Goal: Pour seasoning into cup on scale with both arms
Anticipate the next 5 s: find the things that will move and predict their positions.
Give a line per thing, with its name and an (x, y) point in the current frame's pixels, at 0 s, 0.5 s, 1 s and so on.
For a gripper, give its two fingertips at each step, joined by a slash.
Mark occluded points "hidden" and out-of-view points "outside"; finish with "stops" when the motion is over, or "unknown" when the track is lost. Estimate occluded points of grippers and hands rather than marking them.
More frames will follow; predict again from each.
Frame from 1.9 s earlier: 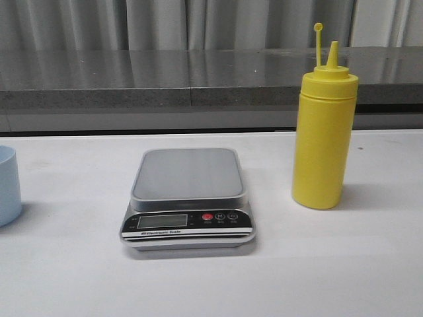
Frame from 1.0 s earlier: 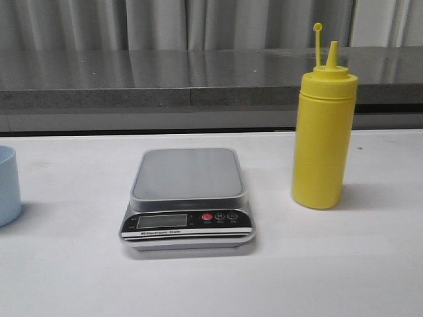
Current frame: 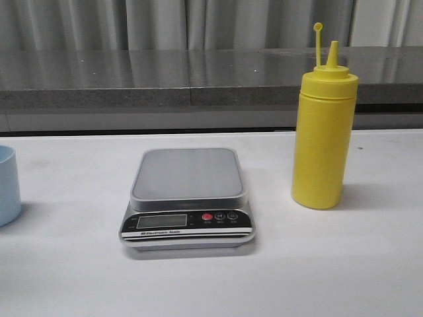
light blue cup: (1, 186) (1, 186) (15, 166) (28, 146) (42, 125) (145, 115) (176, 141) (177, 144) stops
robot's left gripper: outside outside outside outside (8, 113)/(10, 112) (135, 85)/(137, 84) (162, 124)/(164, 124) (150, 125)/(176, 126) (138, 80)/(184, 79) (19, 22)/(68, 17) outside

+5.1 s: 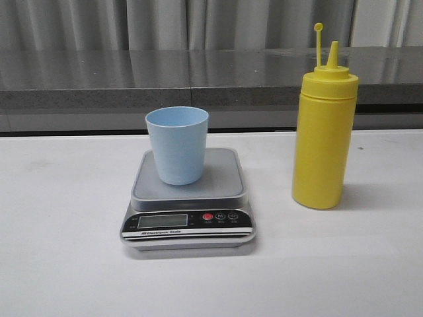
robot's right gripper: outside outside outside outside outside outside (388, 123)/outside (339, 129)/(379, 125) (328, 143)/(367, 138) (312, 133)/(349, 129) (303, 132)/(335, 128)

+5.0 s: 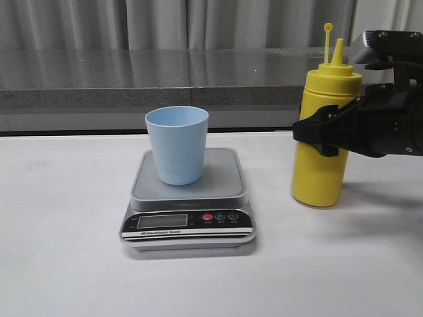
yellow squeeze bottle: (325, 131) (320, 101) (317, 64) (303, 66) (290, 72) (284, 66) (280, 53) (287, 27) (298, 19) (311, 26) (324, 33)
robot's right gripper: (303, 132)/(335, 128) (288, 113)/(317, 105) (299, 79)/(323, 52) (285, 79)/(296, 43) (274, 98)/(273, 59) (271, 85)/(263, 45) (270, 80)/(269, 39) (260, 39)/(289, 5) (261, 11)/outside (273, 1)/outside (298, 26)/(332, 22)

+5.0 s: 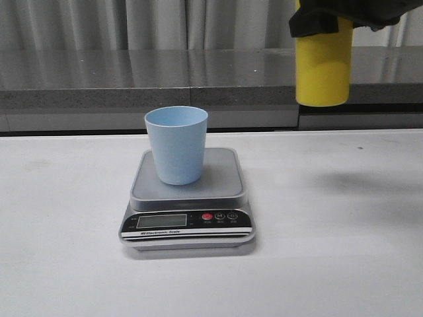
yellow squeeze bottle: (324, 33) (322, 63) (313, 100) (305, 121) (302, 129) stops
robot's right gripper: (298, 26)/(332, 22) (302, 54)/(337, 46) (288, 109)/(319, 101) (279, 132)/(308, 126) (276, 133)/(307, 126) (275, 137)/(309, 129) (286, 145)/(321, 137) (321, 128)/(362, 121) (408, 58)/outside outside outside

